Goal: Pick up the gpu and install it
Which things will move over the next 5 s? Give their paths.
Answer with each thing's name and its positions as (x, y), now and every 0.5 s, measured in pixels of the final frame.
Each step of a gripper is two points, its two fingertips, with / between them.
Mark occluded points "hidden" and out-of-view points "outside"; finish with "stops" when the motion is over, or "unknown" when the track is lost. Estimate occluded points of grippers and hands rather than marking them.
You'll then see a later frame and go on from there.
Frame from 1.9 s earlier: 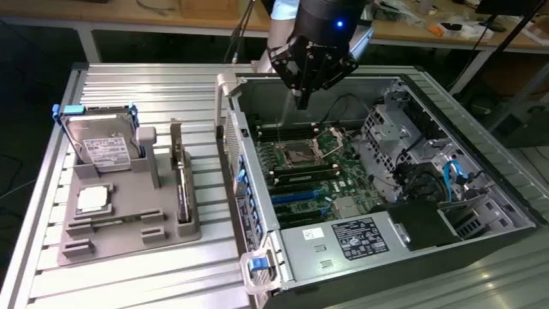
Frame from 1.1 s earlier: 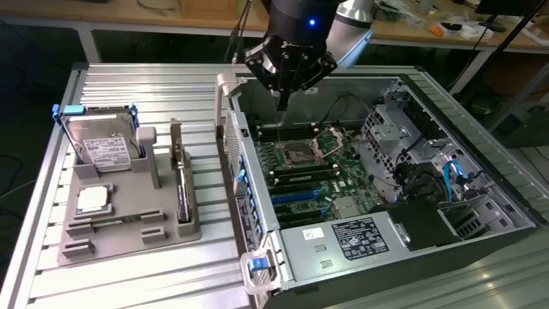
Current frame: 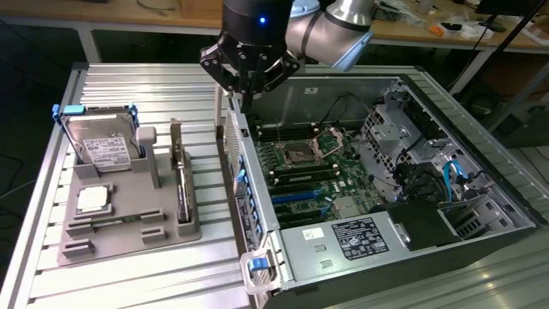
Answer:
gripper: (248, 108)/(248, 108) (234, 109)/(234, 109) (221, 110)/(221, 110) (211, 111)/(211, 111) (208, 111)/(207, 111) (208, 111)/(207, 111) (207, 111)/(207, 111) (206, 111)/(206, 111) (205, 111)/(205, 111) (198, 112)/(198, 112) (186, 113)/(186, 113)

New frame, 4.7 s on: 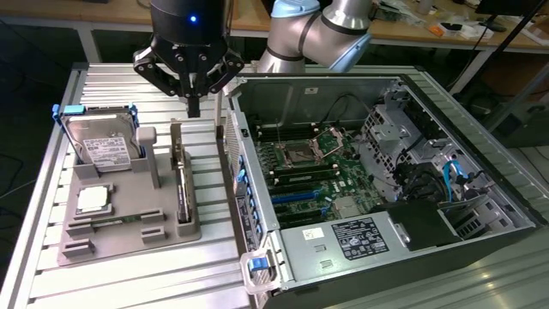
gripper: (194, 112)/(193, 112) (182, 113)/(181, 114) (171, 115)/(171, 115) (164, 116)/(164, 116) (164, 116)/(164, 116) (164, 116)/(164, 116) (167, 116)/(161, 117) (176, 116)/(152, 118) (181, 119)/(148, 123) (182, 125)/(149, 129) (183, 133)/(150, 137)

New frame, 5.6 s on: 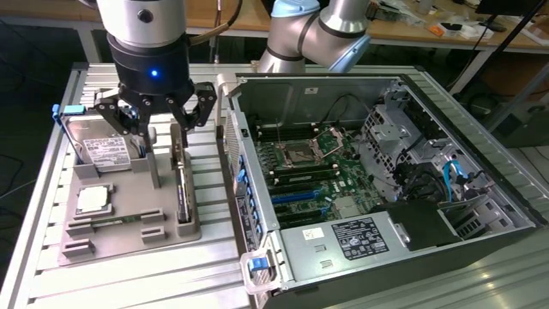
gripper: (183, 142)/(152, 146) (188, 147)/(157, 151) (190, 149)/(159, 154) (190, 153)/(160, 158) (190, 157)/(161, 162) (192, 160)/(162, 165) (195, 164)/(167, 169) (197, 168)/(169, 172) (197, 171)/(170, 176) (194, 174)/(167, 179) (193, 178)/(167, 182)

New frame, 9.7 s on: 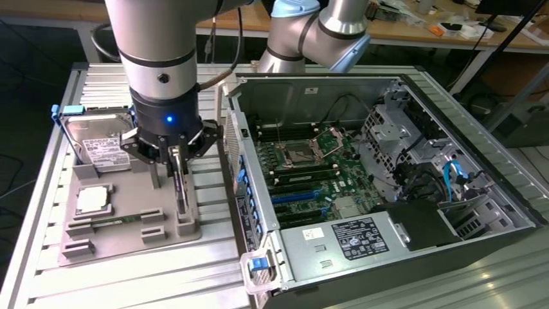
graphics card with metal bracket: (178, 171) (178, 166) (177, 161) (177, 155) (175, 149) (174, 142) (173, 134) (173, 126) (172, 119) (171, 112) (170, 104)
gripper: (185, 169)/(173, 171) (184, 164)/(173, 166) (183, 159)/(172, 161) (183, 154)/(171, 155) (182, 147)/(170, 149) (181, 140)/(168, 142) (180, 132)/(167, 134) (179, 124)/(166, 125) (178, 116)/(164, 117) (177, 107)/(163, 109) (176, 98)/(161, 99)

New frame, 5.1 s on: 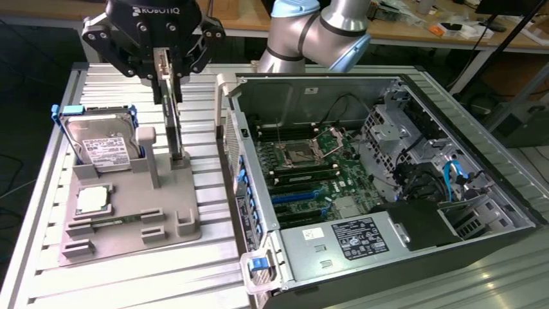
graphics card with metal bracket: (170, 103) (176, 101) (184, 100) (193, 98) (200, 96) (207, 95) (214, 93) (220, 92) (226, 92) (232, 91) (238, 91)
gripper: (176, 98)/(161, 99) (181, 97)/(166, 99) (188, 97)/(174, 98) (197, 97)/(183, 98) (205, 96)/(191, 97) (208, 90)/(193, 91) (218, 90)/(204, 91) (222, 90)/(208, 91) (225, 90)/(211, 91) (233, 90)/(219, 91) (242, 90)/(228, 91)

